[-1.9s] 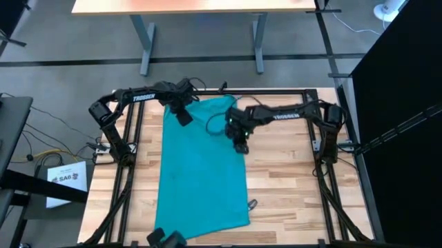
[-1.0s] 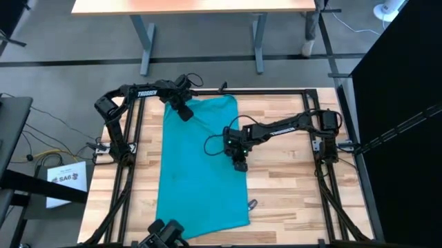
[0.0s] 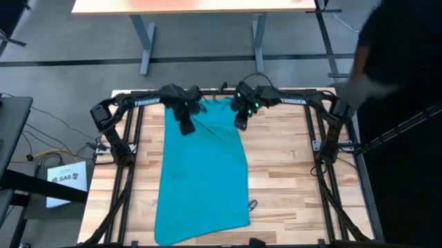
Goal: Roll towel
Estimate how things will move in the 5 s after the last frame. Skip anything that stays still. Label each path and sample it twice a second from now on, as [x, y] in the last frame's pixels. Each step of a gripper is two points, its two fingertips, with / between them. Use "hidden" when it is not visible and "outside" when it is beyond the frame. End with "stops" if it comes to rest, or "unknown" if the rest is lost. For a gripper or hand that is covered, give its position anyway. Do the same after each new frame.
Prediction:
left gripper: [181, 120]/[191, 117] [175, 153]/[186, 149] [175, 162]/[184, 158] [176, 167]/[181, 165] [174, 171]/[179, 170] [173, 158]/[182, 155] [169, 133]/[177, 127] [168, 129]/[176, 123] [169, 126]/[176, 121] [171, 123]/[176, 120] [173, 120]/[176, 118]
right gripper: [235, 117]/[244, 120] [228, 103]/[236, 106] [231, 102]/[237, 104] [235, 102]/[237, 103] [238, 98]/[242, 99] [233, 114]/[242, 114] [234, 169]/[243, 164] [237, 209]/[247, 204] [239, 217]/[246, 214] [240, 217]/[245, 215] [240, 218]/[244, 217]

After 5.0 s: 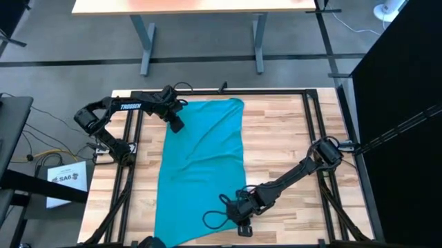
left gripper: [173, 120]/[176, 118] [173, 120]/[176, 118] [167, 116]/[174, 111] [163, 124]/[170, 119] [160, 139]/[165, 136] [158, 145]/[163, 142] [156, 148]/[161, 146] [154, 150]/[159, 148] [153, 154]/[158, 151] [150, 172]/[155, 170] [146, 214]/[152, 212]
right gripper: [240, 218]/[244, 217] [247, 231]/[251, 231] [246, 232]/[253, 231] [248, 233]/[256, 234] [254, 233]/[259, 238] [250, 232]/[256, 238] [245, 231]/[251, 237] [242, 230]/[247, 236] [242, 232]/[246, 236] [243, 234]/[246, 236] [245, 237]/[248, 239]

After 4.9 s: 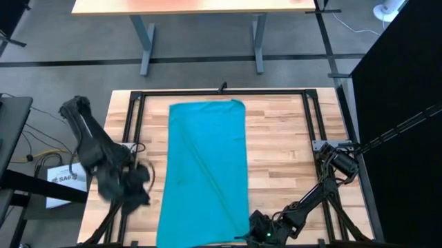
teal towel: [205, 175] [208, 178] [208, 178] [209, 179] [209, 179] [210, 179] [211, 172] [211, 163] [211, 155] [211, 147] [212, 141]
left gripper: [144, 206]/[150, 204] [151, 247]/[159, 245] [158, 247]/[166, 245] [162, 247]/[168, 246] [164, 247]/[168, 246] [165, 246]/[167, 245] [164, 226]/[167, 225] [167, 191]/[169, 189] [168, 168]/[170, 166] [171, 148]/[172, 146] [172, 130]/[174, 128]
right gripper: [245, 236]/[248, 238] [247, 240]/[249, 242] [247, 240]/[249, 242] [248, 242]/[251, 244] [249, 243]/[251, 245] [252, 240]/[254, 242] [251, 223]/[254, 225] [242, 210]/[244, 212] [229, 177]/[231, 179] [231, 142]/[233, 144] [238, 113]/[240, 116]

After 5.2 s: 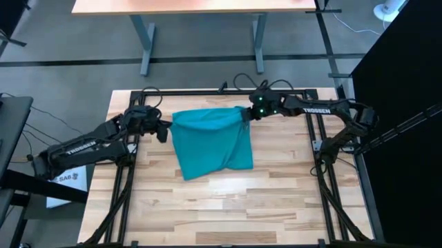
left gripper: [171, 125]/[173, 123] [174, 131]/[175, 125] [177, 146]/[182, 142] [182, 161]/[192, 160] [181, 162]/[185, 162] [174, 161]/[177, 161] [173, 153]/[180, 151] [177, 143]/[186, 141] [180, 138]/[188, 136] [180, 133]/[188, 131] [180, 128]/[187, 125]
right gripper: [241, 110]/[243, 112] [238, 114]/[243, 118] [240, 133]/[248, 136] [243, 154]/[252, 155] [248, 157]/[252, 157] [252, 159]/[256, 159] [248, 153]/[256, 153] [244, 135]/[253, 136] [245, 131]/[251, 132] stops

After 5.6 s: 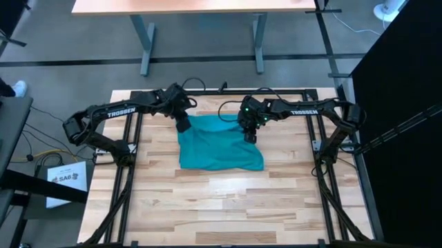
teal towel: [218, 143] [218, 143] [219, 147] [219, 175] [216, 184] stops
left gripper: [179, 123]/[186, 118] [182, 135]/[187, 133] [179, 158]/[182, 158] [174, 187]/[178, 188] [171, 188]/[178, 190] [176, 187]/[184, 189] [184, 186]/[190, 187] [191, 185]/[196, 186] stops
right gripper: [246, 132]/[250, 133] [247, 141]/[251, 141] [248, 154]/[251, 154] [253, 182]/[257, 182] [241, 185]/[250, 184] [235, 180]/[244, 179] [231, 174]/[240, 173] [227, 169]/[236, 167] [227, 169]/[234, 168] [227, 165]/[230, 164] [223, 148]/[228, 148]

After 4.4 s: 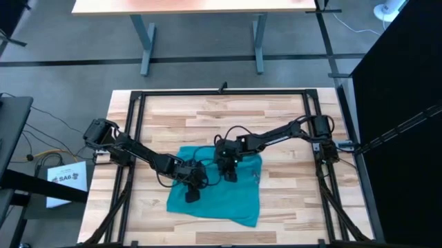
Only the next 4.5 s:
right gripper: [227, 169]/[231, 168] [224, 148]/[227, 148] [226, 152]/[234, 152] [242, 166]/[247, 165] [243, 149]/[248, 150] [241, 145]/[248, 146] [240, 145]/[246, 146] [242, 137]/[246, 138] [238, 136]/[245, 135] [233, 146]/[241, 144]

